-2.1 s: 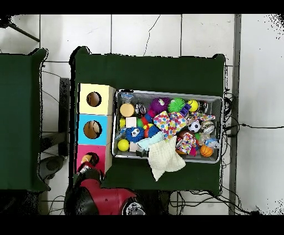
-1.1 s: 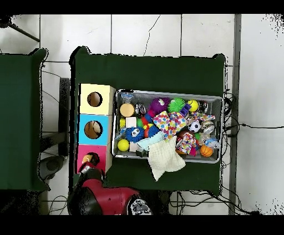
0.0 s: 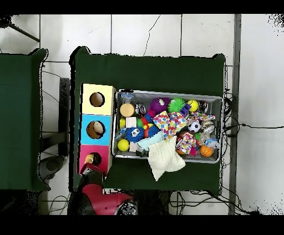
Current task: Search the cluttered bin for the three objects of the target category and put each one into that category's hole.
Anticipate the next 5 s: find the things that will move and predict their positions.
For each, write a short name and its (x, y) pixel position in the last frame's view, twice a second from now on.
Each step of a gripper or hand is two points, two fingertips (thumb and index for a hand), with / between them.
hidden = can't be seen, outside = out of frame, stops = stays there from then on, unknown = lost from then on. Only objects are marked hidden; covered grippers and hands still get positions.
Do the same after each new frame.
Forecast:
small wooden cylinder: (89, 159) (89, 159) (89, 159) (90, 159) (90, 159) (90, 159) (90, 159) (91, 160) (96, 159) hidden hidden
five-fingered robot hand: (86, 163)/(94, 157) (86, 163)/(95, 157) (86, 163)/(95, 156) (87, 163)/(95, 156) (87, 163)/(95, 156) (87, 163)/(95, 156) (87, 163)/(96, 157) (86, 166)/(96, 159) (86, 176)/(96, 168) (89, 205)/(99, 198) (88, 208)/(98, 203)
gripper: (98, 157)/(98, 157) (98, 157)/(98, 157) (98, 156)/(98, 156) (99, 156)/(99, 156) (98, 156)/(98, 156) (99, 156)/(99, 156) (100, 157)/(100, 157) (100, 160)/(100, 160) (105, 172)/(105, 172) (115, 201)/(115, 201) (113, 205)/(113, 205)

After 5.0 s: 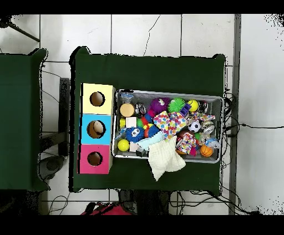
five-fingered robot hand: (88, 208)/(98, 203) outside (61, 214)/(70, 208) (57, 212)/(68, 206) (53, 205)/(67, 198) (50, 199)/(65, 193) (47, 198)/(60, 191) (45, 196)/(55, 188) (46, 196)/(58, 188) (59, 196)/(71, 188) (78, 200)/(88, 191)
gripper: (113, 205)/(113, 205) (92, 215)/(92, 215) (82, 211)/(82, 211) (80, 206)/(80, 206) (80, 197)/(80, 197) (76, 193)/(76, 193) (71, 191)/(73, 193) (66, 188)/(75, 193) (67, 190)/(76, 194) (87, 187)/(95, 192) (101, 192)/(109, 197)

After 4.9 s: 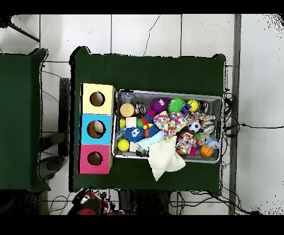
five-fingered robot hand: (75, 196)/(85, 189) (83, 207)/(93, 197) (85, 214)/(91, 205) (87, 219)/(92, 211) (89, 217)/(94, 209) (86, 211)/(92, 200) (86, 211)/(92, 200) (84, 212)/(91, 201) (85, 212)/(93, 201) (93, 216)/(100, 207) (101, 215)/(105, 205)
gripper: (98, 187)/(106, 193) (103, 197)/(111, 201) (99, 204)/(108, 206) (102, 213)/(110, 216) (104, 211)/(112, 213) (103, 200)/(111, 203) (103, 199)/(111, 202) (103, 202)/(112, 205) (102, 201)/(111, 204) (109, 206)/(117, 209) (115, 208)/(124, 210)

